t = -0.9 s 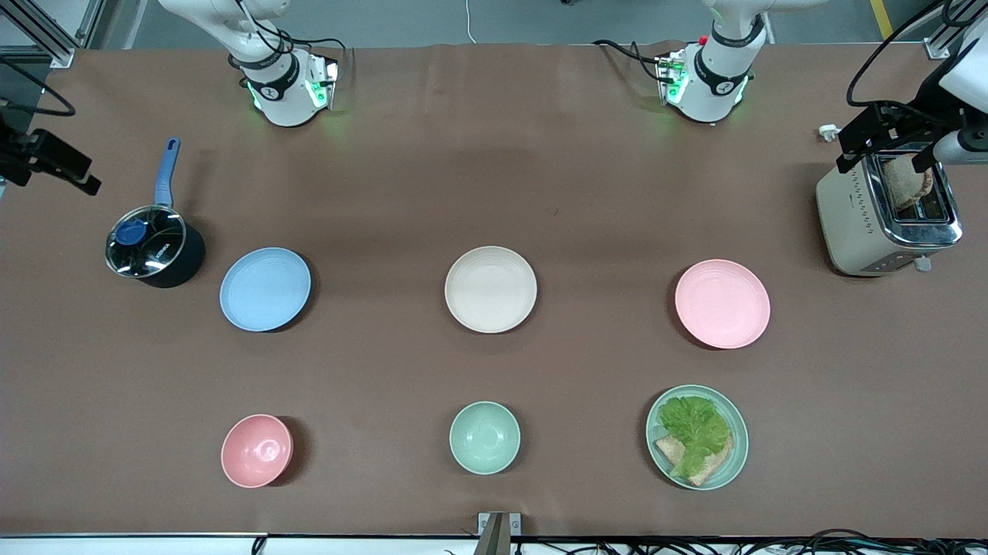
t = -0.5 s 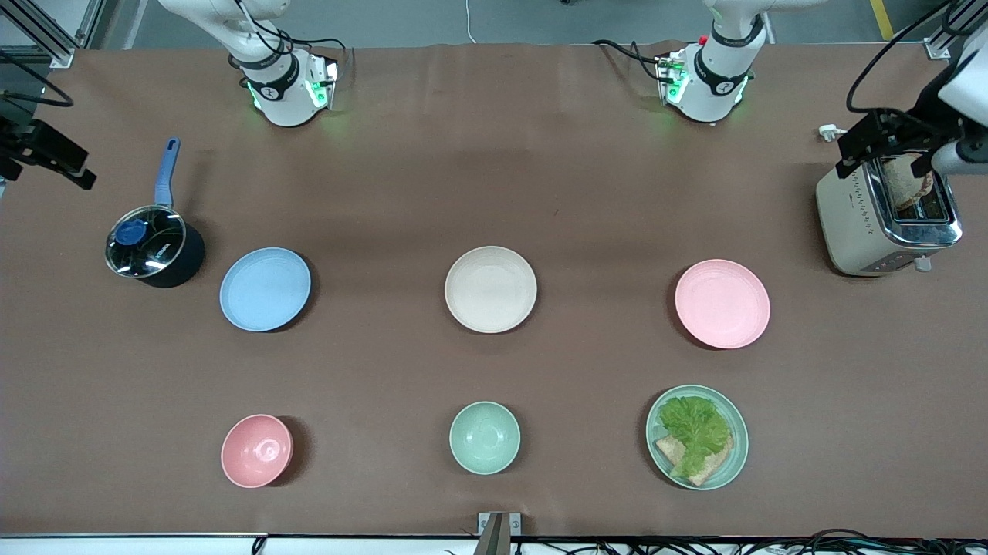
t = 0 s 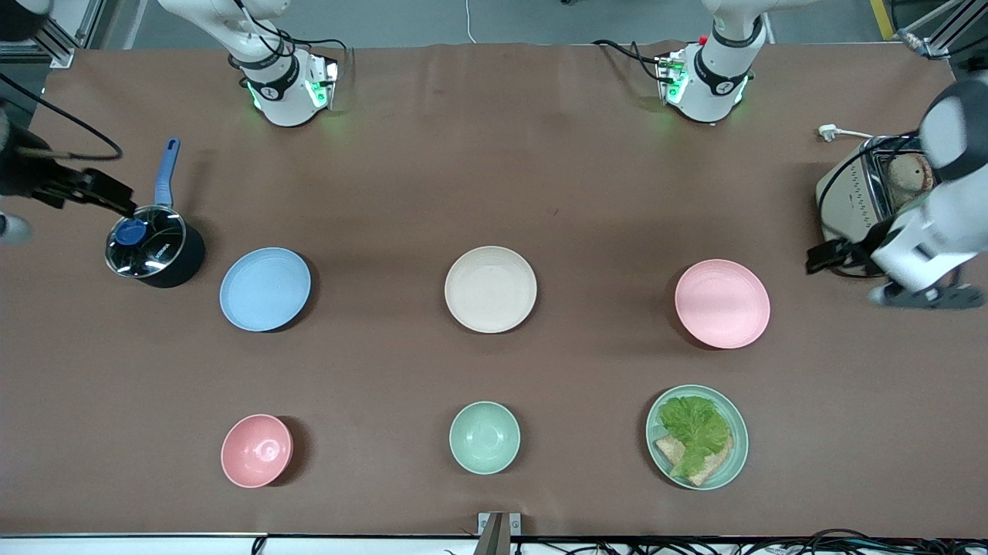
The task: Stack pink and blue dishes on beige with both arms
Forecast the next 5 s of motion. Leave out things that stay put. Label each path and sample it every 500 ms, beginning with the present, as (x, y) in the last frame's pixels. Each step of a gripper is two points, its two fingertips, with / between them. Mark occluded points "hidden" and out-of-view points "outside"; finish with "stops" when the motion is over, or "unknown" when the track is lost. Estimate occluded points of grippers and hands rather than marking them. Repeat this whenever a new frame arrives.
pink plate: (722, 304) (722, 304) (721, 304) (713, 305) (656, 314) (557, 289) (520, 284) (496, 283) stops
blue plate: (265, 288) (265, 288) (265, 288) (265, 288) (267, 288) (278, 286) (284, 280) (326, 273) (416, 268) (476, 267) (489, 267)
robot's left gripper: (810, 269)/(864, 270) (764, 303)/(807, 309) (760, 308)/(789, 315) (760, 316)/(761, 316) (703, 318)/(705, 318) (600, 285)/(602, 285) (546, 273)/(548, 273) (533, 274)/(536, 274) (552, 300)/(582, 291) (704, 290)/(762, 278) (792, 211)/(862, 209)
robot's right gripper: (66, 203)/(130, 211) (33, 190)/(100, 193) (162, 279)/(208, 272) (201, 298)/(236, 284) (222, 297)/(247, 286) (238, 294)/(240, 293) (224, 285)/(225, 285) (282, 270)/(284, 270) (370, 263)/(372, 263) (433, 259)/(435, 259) (447, 261)/(449, 261)

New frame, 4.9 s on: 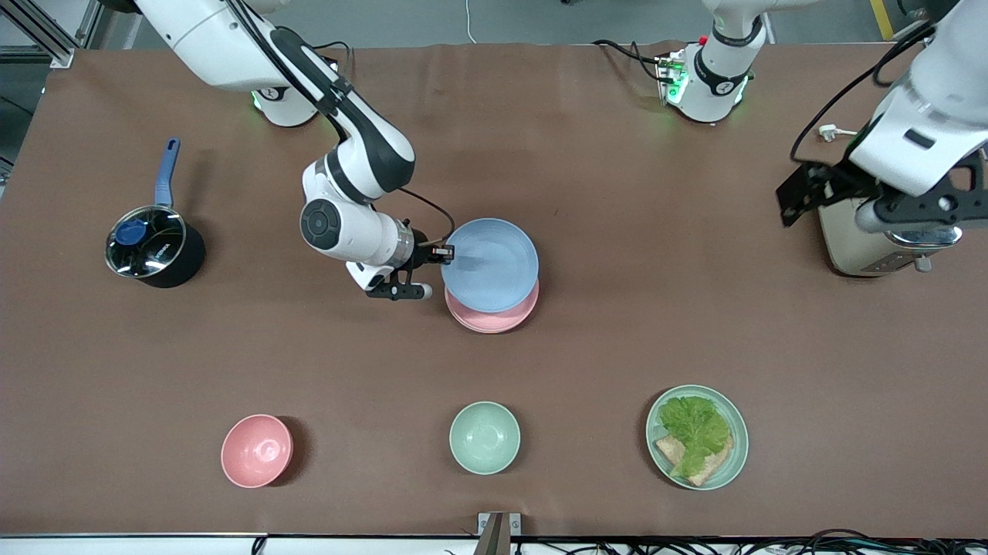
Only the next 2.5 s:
robot's left gripper: (786, 220)/(856, 216) (826, 165)/(894, 163) stops
robot's right gripper: (446, 260)/(448, 260) (444, 266)/(453, 266) (378, 264)/(417, 262) (165, 238)/(216, 244) (4, 163)/(67, 170) (19, 173)/(83, 181)

